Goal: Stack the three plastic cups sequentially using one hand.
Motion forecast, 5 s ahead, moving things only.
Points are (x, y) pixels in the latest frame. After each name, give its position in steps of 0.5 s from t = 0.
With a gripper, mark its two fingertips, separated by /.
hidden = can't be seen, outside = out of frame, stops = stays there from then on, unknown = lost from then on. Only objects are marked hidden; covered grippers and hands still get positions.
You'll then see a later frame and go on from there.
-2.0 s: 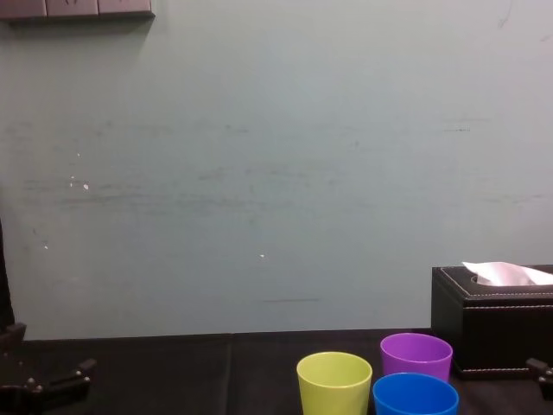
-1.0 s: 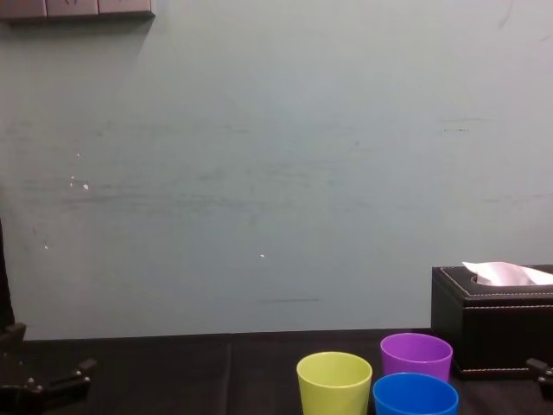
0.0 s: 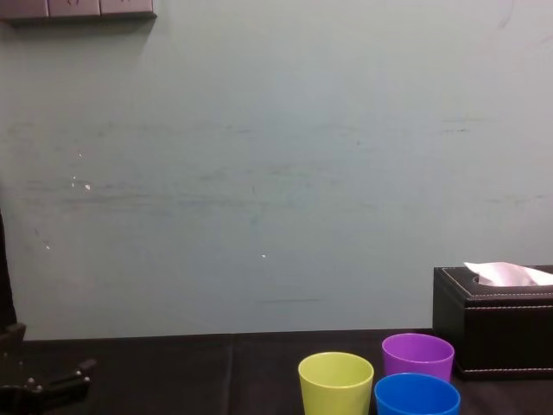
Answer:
right gripper: outside outside outside outside outside (394, 413)/(459, 412) (386, 413)/(452, 404) (380, 413)/(447, 401) (374, 413)/(442, 402) (371, 413)/(438, 401) (369, 413)/(435, 398)

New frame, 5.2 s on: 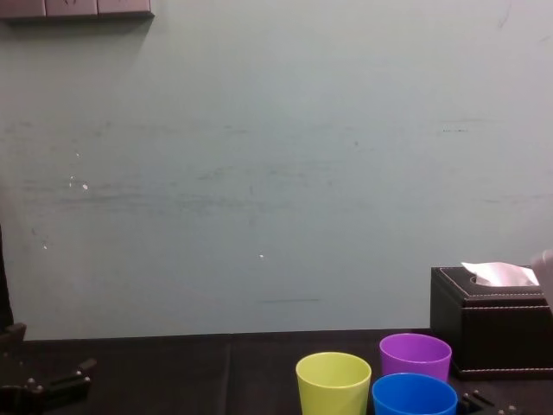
blue plastic cup: (415, 413) (415, 413) (414, 413) (412, 413) (412, 413) (416, 413) (421, 413) (429, 408) (433, 395) (435, 382) (436, 370)
right gripper: (367, 413)/(434, 398) (368, 413)/(435, 398) (371, 413)/(433, 399) (376, 413)/(429, 402) (376, 413)/(429, 402) (379, 413)/(434, 396) (383, 413)/(439, 389) (393, 406)/(448, 379) (396, 391)/(452, 365) (397, 375)/(453, 349) (398, 361)/(454, 336)

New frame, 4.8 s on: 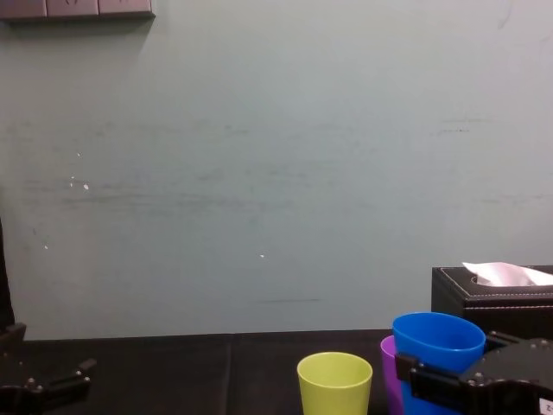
blue plastic cup: (436, 373) (436, 364) (435, 350) (433, 337) (430, 326) (428, 319) (423, 310) (425, 300) (423, 297) (424, 294) (425, 291)
right gripper: (398, 365)/(455, 340) (397, 354)/(453, 329) (395, 339)/(452, 315) (393, 325)/(449, 303) (390, 312)/(446, 291) (388, 305)/(442, 285) (385, 296)/(438, 278) (388, 287)/(440, 268) (387, 282)/(437, 265) (388, 279)/(437, 263) (389, 277)/(437, 261)

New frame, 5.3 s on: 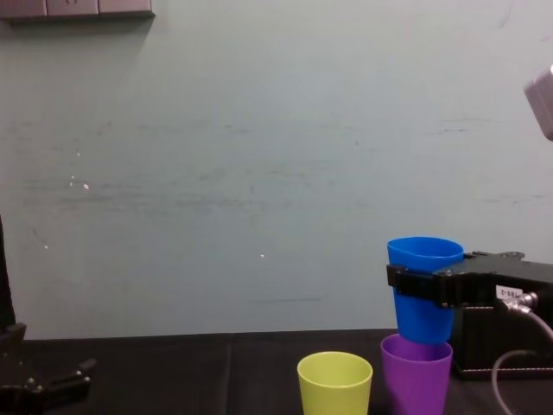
blue plastic cup: (425, 289) (422, 293) (420, 295) (416, 301) (415, 307) (415, 313) (414, 323) (414, 326) (415, 353) (416, 371) (416, 371)
right gripper: (390, 275)/(436, 260) (387, 279)/(432, 265) (386, 281)/(430, 266) (382, 287)/(426, 273) (381, 293)/(425, 278) (380, 300)/(424, 284) (380, 311)/(424, 295) (378, 315)/(425, 298) (375, 316)/(432, 295) (374, 315)/(436, 293) (374, 313)/(436, 292)

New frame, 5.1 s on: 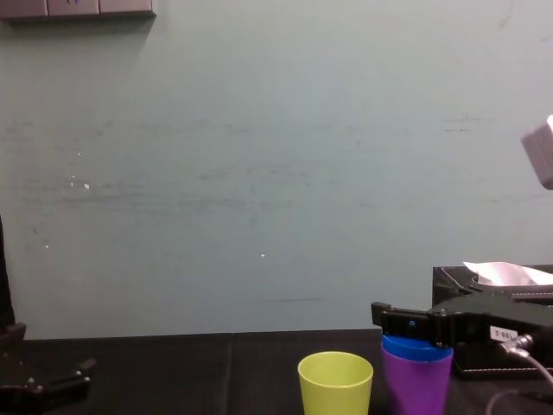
right gripper: (374, 313)/(436, 292) (382, 327)/(445, 303) (385, 356)/(448, 328) (372, 392)/(435, 360) (365, 413)/(429, 385) (346, 413)/(412, 399) (335, 413)/(403, 397) (325, 413)/(394, 395) (314, 413)/(385, 393) (309, 413)/(379, 388) (306, 413)/(374, 387)

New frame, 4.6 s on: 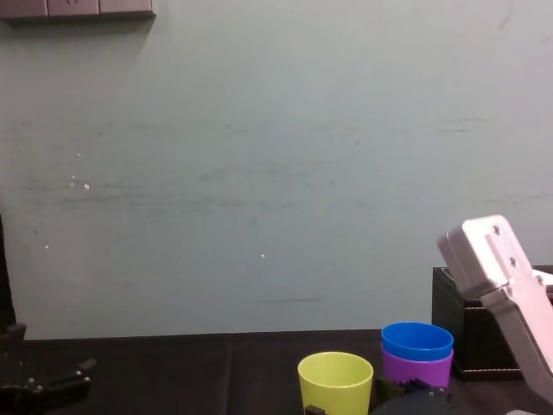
yellow plastic cup: (334, 402) (334, 402) (334, 402) (334, 402) (334, 402) (335, 401) (336, 394) (339, 378) (342, 354) (347, 324) (362, 288)
right gripper: (308, 413)/(378, 387) (306, 413)/(373, 387) (304, 413)/(369, 387) (301, 413)/(366, 388) (298, 413)/(363, 388) (302, 413)/(358, 390) (306, 404)/(358, 383) (309, 384)/(359, 364) (311, 357)/(362, 337) (316, 325)/(369, 307) (332, 287)/(385, 272)

